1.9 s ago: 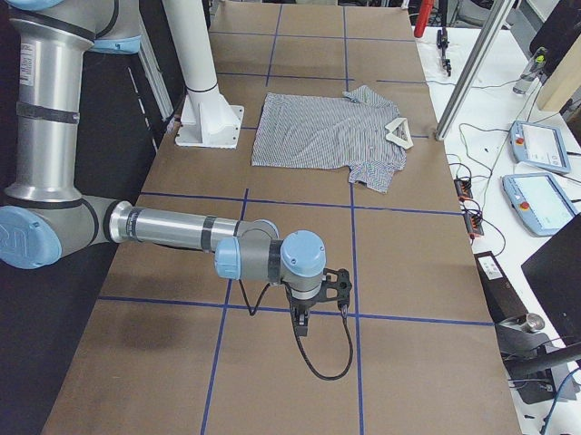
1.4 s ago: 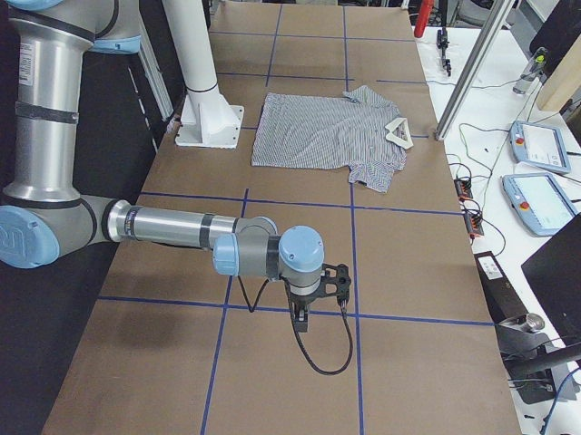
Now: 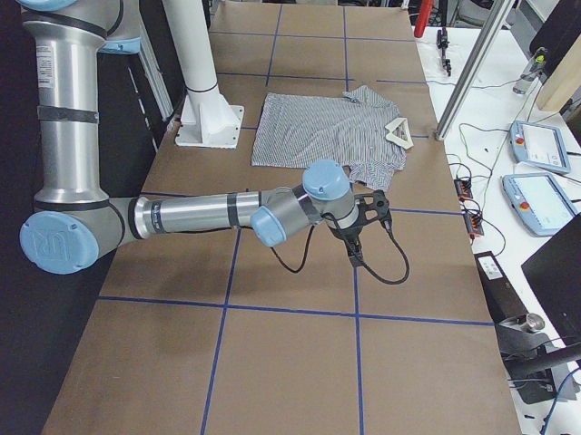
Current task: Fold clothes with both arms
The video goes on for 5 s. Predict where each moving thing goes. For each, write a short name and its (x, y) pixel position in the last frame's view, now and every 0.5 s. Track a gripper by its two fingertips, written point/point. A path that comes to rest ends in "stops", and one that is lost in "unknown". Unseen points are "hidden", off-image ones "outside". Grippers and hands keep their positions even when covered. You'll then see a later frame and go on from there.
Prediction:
robot's left gripper: outside outside/(358, 9) stops
robot's right gripper: (354, 229)/(361, 259) (371, 193)/(379, 218) (387, 166)/(390, 185) (386, 174)/(388, 187) (385, 183)/(387, 193) (385, 186)/(386, 196) (385, 188)/(386, 194) (384, 188)/(385, 194) (384, 189)/(385, 194) (385, 190)/(385, 190) (385, 186)/(385, 186)

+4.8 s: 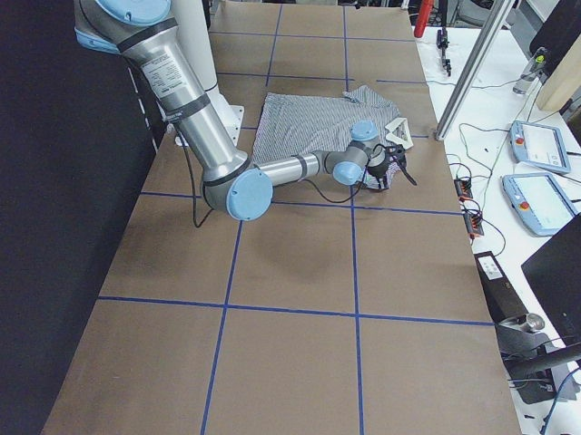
robot's left gripper: (367, 3)/(358, 11) (367, 3)/(358, 11) (367, 3)/(358, 11) (367, 3)/(358, 12) (367, 3)/(358, 12) (367, 3)/(358, 12) (367, 8)/(358, 16) (371, 25)/(364, 31) (367, 51)/(363, 58) (364, 76)/(365, 82) (364, 84)/(365, 90)
robot's right gripper: (386, 188)/(386, 188) (382, 184)/(382, 184) (375, 175)/(375, 175) (371, 143)/(371, 143) (373, 130)/(373, 130) (373, 129)/(373, 129) (380, 115)/(380, 126) (391, 127)/(396, 143) (387, 151)/(398, 170) (386, 155)/(396, 174) (384, 158)/(395, 177)

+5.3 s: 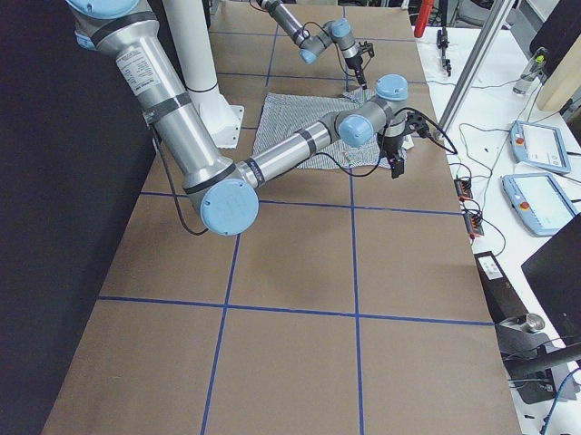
robot's left gripper: (364, 85)/(365, 91) (364, 89)/(364, 89) (367, 89)/(367, 89) (372, 96)/(372, 96) (371, 110)/(371, 110) (366, 106)/(368, 113) (349, 90)/(349, 99) (313, 89)/(310, 96) (285, 87)/(282, 96) (277, 90)/(276, 97) (276, 93)/(274, 98)
robot's right gripper: (384, 158)/(394, 177) (384, 158)/(394, 177) (384, 158)/(394, 177) (384, 158)/(394, 177) (384, 157)/(394, 176) (380, 151)/(389, 171) (340, 131)/(342, 150) (289, 129)/(287, 147) (275, 137)/(272, 154) stops

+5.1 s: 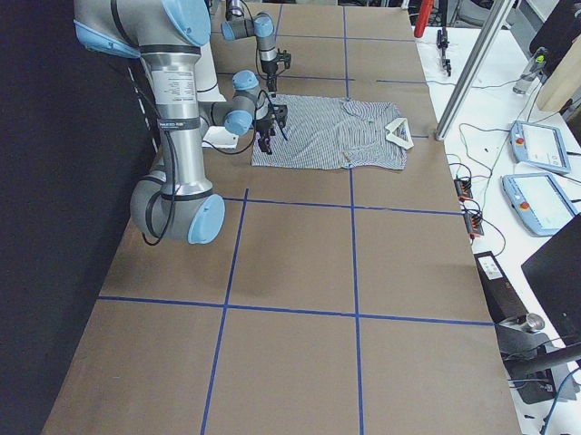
robot's right gripper: (274, 137)/(271, 154) (274, 137)/(271, 154) (274, 137)/(271, 154) (274, 137)/(271, 154) (274, 137)/(271, 154) (274, 138)/(271, 155) (274, 138)/(271, 155) (274, 138)/(270, 155) (263, 143)/(258, 159) (260, 152)/(256, 165) (261, 157)/(257, 167)

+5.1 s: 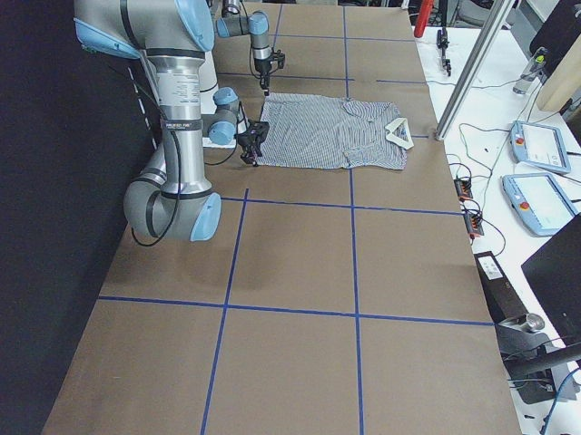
striped polo shirt: (330, 132) (330, 132) (330, 132) (323, 129) (313, 125) (324, 132) (333, 135) (336, 135) stops
robot's left gripper: (268, 97)/(267, 97) (268, 97)/(267, 97) (268, 97)/(267, 97) (264, 89)/(264, 89) (256, 53)/(256, 54) (284, 56)/(284, 57) (326, 64)/(326, 64) (351, 77)/(351, 78) (363, 89)/(363, 89) stops
robot's right gripper: (261, 157)/(257, 167) (260, 158)/(257, 167) (259, 161)/(259, 162) (254, 149)/(254, 150) (242, 123)/(242, 123) (270, 115)/(270, 115) (323, 123)/(323, 123) (357, 141)/(357, 141) (370, 156)/(369, 156) (369, 161)/(369, 162) (370, 160)/(369, 165)

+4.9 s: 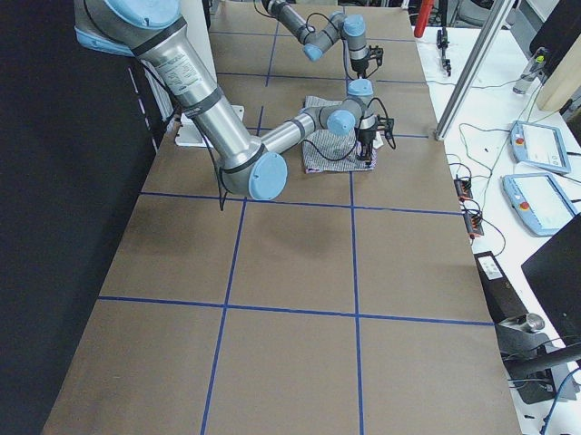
striped polo shirt: (340, 135) (340, 135) (340, 135) (340, 135) (340, 135) (340, 135) (340, 135) (342, 130) (347, 120) (352, 111) (360, 108)
robot's left gripper: (364, 91)/(364, 92) (362, 82)/(359, 91) (344, 73)/(340, 83) (320, 90)/(320, 95) (314, 97)/(314, 100) (310, 99)/(309, 103) (307, 102)/(307, 103) (312, 97)/(312, 97) (341, 81)/(341, 81) (376, 76)/(376, 76) (386, 72)/(386, 74)
robot's right gripper: (369, 162)/(369, 164) (374, 153)/(375, 167) (372, 155)/(375, 172) stops

